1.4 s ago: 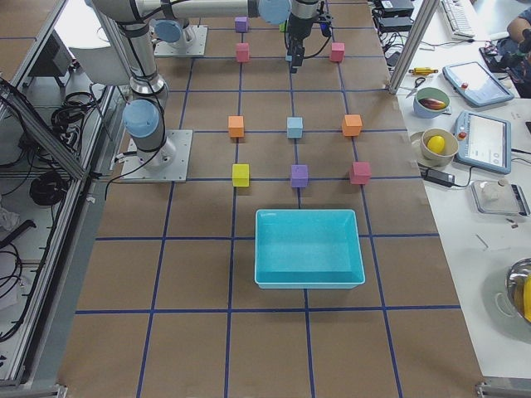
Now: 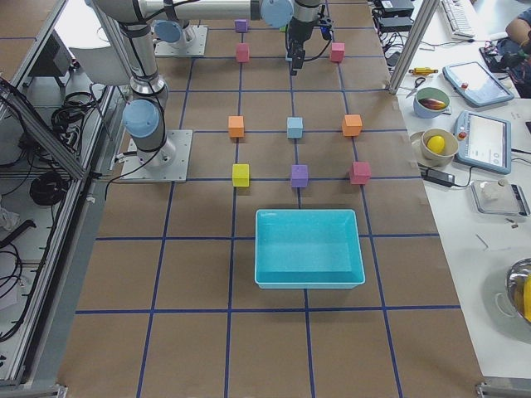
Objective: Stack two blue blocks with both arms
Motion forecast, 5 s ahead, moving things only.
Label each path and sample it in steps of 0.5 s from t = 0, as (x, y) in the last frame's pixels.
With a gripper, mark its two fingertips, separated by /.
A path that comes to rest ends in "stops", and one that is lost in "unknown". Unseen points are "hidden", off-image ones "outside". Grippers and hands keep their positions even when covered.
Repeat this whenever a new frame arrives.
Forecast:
light blue block: (295, 128) (295, 128) (295, 128) (289, 119) (279, 101) (269, 84) (263, 85) stops
light blue block: (293, 53) (293, 53) (293, 53) (294, 52) (295, 50) (297, 48) (301, 39) (292, 41) (283, 47) (273, 58) (264, 69)
left gripper: outside outside (293, 55)/(293, 49) (293, 54)/(293, 48) (294, 53)/(294, 47) (295, 51)/(295, 45) (298, 44)/(298, 38) (290, 46)/(291, 40) (282, 51)/(283, 45) (272, 63)/(273, 56) (263, 75)/(264, 68)
right gripper: (294, 75)/(298, 68) (295, 99)/(298, 91) (296, 124)/(297, 115) (291, 126)/(292, 117) (281, 108)/(281, 99) (272, 90)/(271, 82) (267, 93)/(265, 84) (279, 70)/(279, 62) (290, 54)/(291, 46) (291, 58)/(292, 51) (291, 63)/(293, 56)

